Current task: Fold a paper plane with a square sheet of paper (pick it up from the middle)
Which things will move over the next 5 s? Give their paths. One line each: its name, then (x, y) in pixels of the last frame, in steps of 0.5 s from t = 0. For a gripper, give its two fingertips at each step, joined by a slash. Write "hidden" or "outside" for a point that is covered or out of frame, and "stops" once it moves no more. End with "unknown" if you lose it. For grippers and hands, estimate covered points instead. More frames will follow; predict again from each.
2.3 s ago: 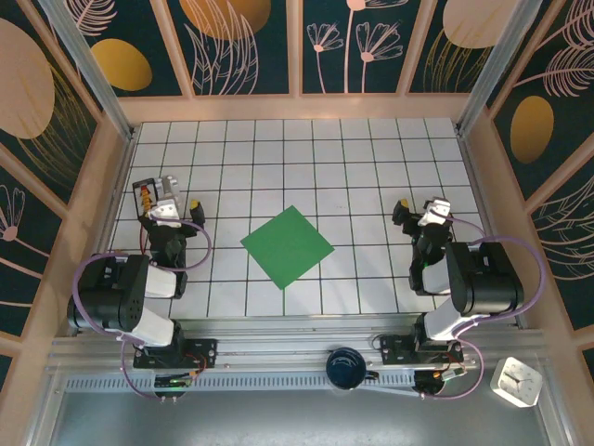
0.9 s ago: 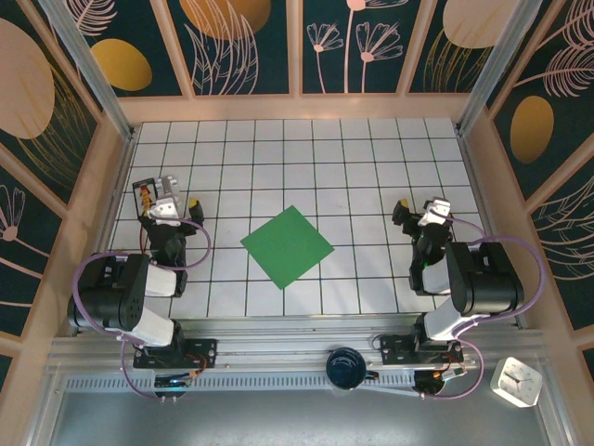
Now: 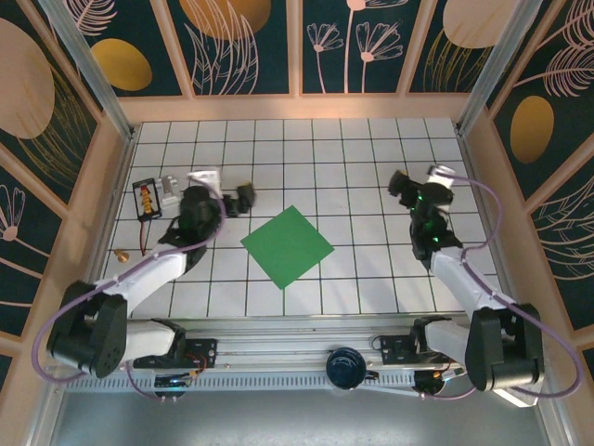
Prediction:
green paper sheet: (288, 246) (288, 246) (288, 246) (288, 246) (289, 246) (290, 245) (301, 228) (302, 223) (292, 232) (291, 235) (290, 238)
robot's left gripper: (217, 182)/(248, 181) (276, 212)/(303, 228) (277, 228)/(297, 250) (278, 234)/(297, 255) (279, 234)/(296, 253) (283, 237)/(295, 250) (306, 221)/(310, 223) (297, 221)/(299, 220) (285, 232)/(290, 229) (281, 239)/(287, 235) (281, 239)/(290, 234)
robot's right gripper: (406, 170)/(438, 182) (371, 185)/(401, 189) (368, 197)/(398, 201) (370, 199)/(400, 203) (370, 199)/(400, 204) (370, 199)/(400, 204) (369, 197)/(399, 202) (344, 195)/(371, 195) (315, 215)/(333, 214) (298, 229)/(306, 230) (296, 231)/(302, 231)

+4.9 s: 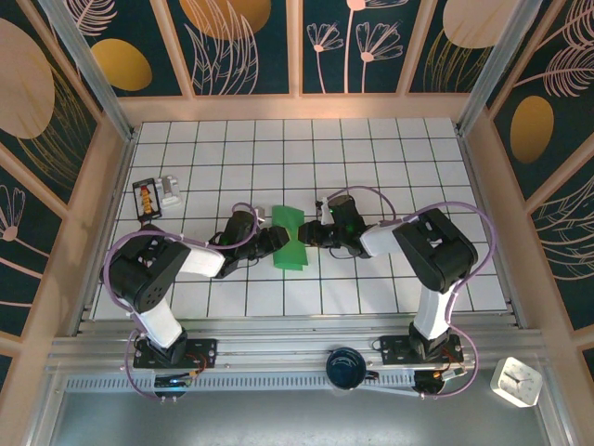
green paper sheet: (290, 238) (290, 237) (290, 237) (291, 236) (297, 242) (296, 244) (295, 246) (296, 247) stops
robot's left gripper: (281, 239)/(289, 234) (275, 238)/(288, 233) (268, 237)/(288, 233) (281, 235)/(296, 234) (288, 245)/(293, 244) (289, 247)/(293, 245) (288, 248)/(292, 247) (288, 248)/(292, 248) (287, 248)/(296, 247) (279, 247)/(297, 246) (289, 251)/(300, 251)
robot's right gripper: (297, 231)/(302, 231) (297, 231)/(301, 231) (296, 230)/(300, 230) (296, 230)/(299, 230) (306, 227)/(313, 228) (312, 230)/(321, 230) (305, 223)/(314, 223) (302, 220)/(310, 221) stops

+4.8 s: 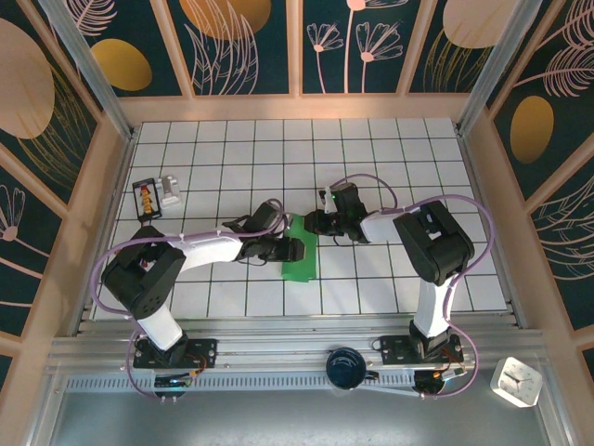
robot's left gripper: (287, 252)/(302, 252) (290, 251)/(299, 250) (290, 256)/(295, 255) (289, 255)/(295, 254) (289, 255)/(293, 254) (288, 255)/(293, 254) (288, 255)/(296, 253) (283, 247)/(298, 245) (284, 247)/(295, 246) stops
robot's right gripper: (304, 220)/(309, 220) (304, 220)/(309, 220) (310, 224)/(317, 224) (320, 222)/(328, 222) (310, 225)/(317, 225) (307, 224)/(313, 224) (305, 221)/(310, 221) (305, 220)/(309, 221) (304, 220)/(308, 220) (304, 221)/(309, 220) (325, 219)/(333, 219)

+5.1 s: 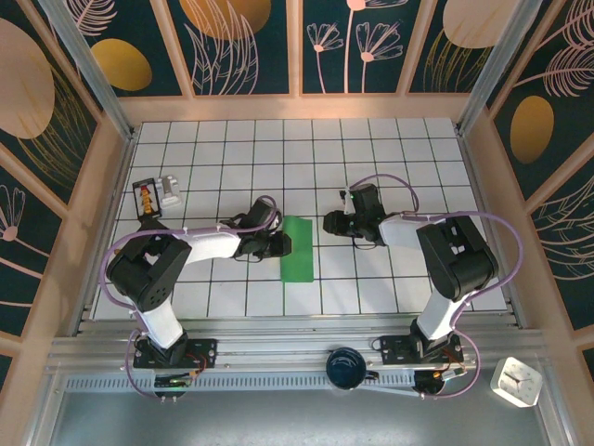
robot's right gripper: (325, 219)/(333, 220) (312, 223)/(318, 223) (309, 223)/(315, 223) (309, 222)/(314, 222) (307, 221)/(312, 221) (309, 221)/(315, 221) (311, 223)/(316, 223) (327, 205)/(332, 205) (332, 209)/(337, 209) (328, 212)/(333, 212) (327, 212)/(332, 213)

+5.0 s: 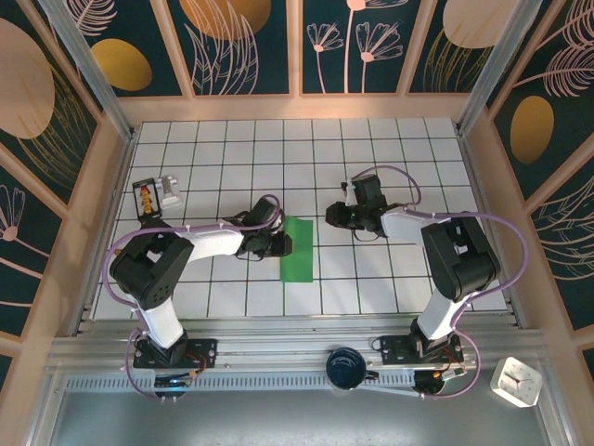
robot's left gripper: (283, 248)/(290, 248) (283, 248)/(290, 248) (283, 248)/(290, 248) (283, 248)/(290, 248) (283, 247)/(294, 246) (276, 240)/(290, 239) (285, 247)/(288, 247) (285, 249)/(290, 248) (283, 260)/(287, 259) (283, 266)/(286, 266) (283, 271)/(285, 270)
robot's right gripper: (327, 212)/(333, 212) (315, 230)/(315, 230) (301, 244)/(302, 244) stops

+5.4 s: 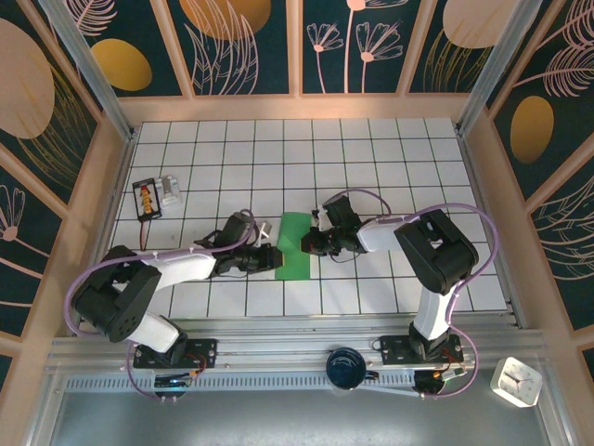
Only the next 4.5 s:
robot's left gripper: (280, 261)/(284, 260) (284, 233)/(287, 232) (287, 219)/(291, 218) (284, 217)/(288, 216) (283, 223)/(286, 222) (282, 219)/(287, 217) (281, 214)/(286, 212) (284, 224)/(288, 222) (281, 229)/(286, 227) (280, 236)/(283, 235)

